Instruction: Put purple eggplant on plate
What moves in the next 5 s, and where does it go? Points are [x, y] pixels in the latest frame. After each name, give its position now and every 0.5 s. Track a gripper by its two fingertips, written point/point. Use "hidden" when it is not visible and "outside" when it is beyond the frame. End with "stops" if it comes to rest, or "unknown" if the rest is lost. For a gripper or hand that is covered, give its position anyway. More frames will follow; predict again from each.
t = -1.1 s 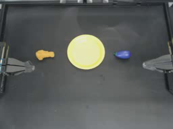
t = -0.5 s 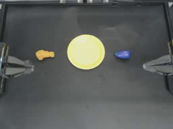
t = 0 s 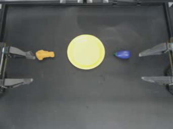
purple eggplant: [123, 54] [123, 54] [123, 54] [123, 54] [123, 54] [123, 54] [120, 52] [109, 45] [94, 48] [87, 50] [86, 51]
robot's left gripper: [31, 56]/[28, 82] [32, 55]/[29, 80] [32, 54]/[30, 79] [32, 53]/[30, 78] [32, 53]/[30, 77] [32, 52]/[31, 76] [34, 53]/[32, 77] [36, 53]/[34, 76] stops
robot's right gripper: [141, 77]/[138, 52] [134, 55]/[139, 35] [128, 59]/[130, 40] [125, 59]/[127, 42] [122, 59]/[124, 43] [121, 61]/[123, 46] [121, 59]/[123, 47] [109, 50]/[110, 36] [92, 54]/[92, 41] [88, 58]/[87, 45] [86, 58]/[86, 45]

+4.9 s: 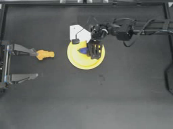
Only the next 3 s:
robot's right gripper: [86, 58]/[86, 45] [87, 60]/[86, 45] [85, 53]/[85, 37] [89, 54]/[90, 36] [97, 61]/[98, 42] [107, 66]/[109, 45] [113, 69]/[115, 49]

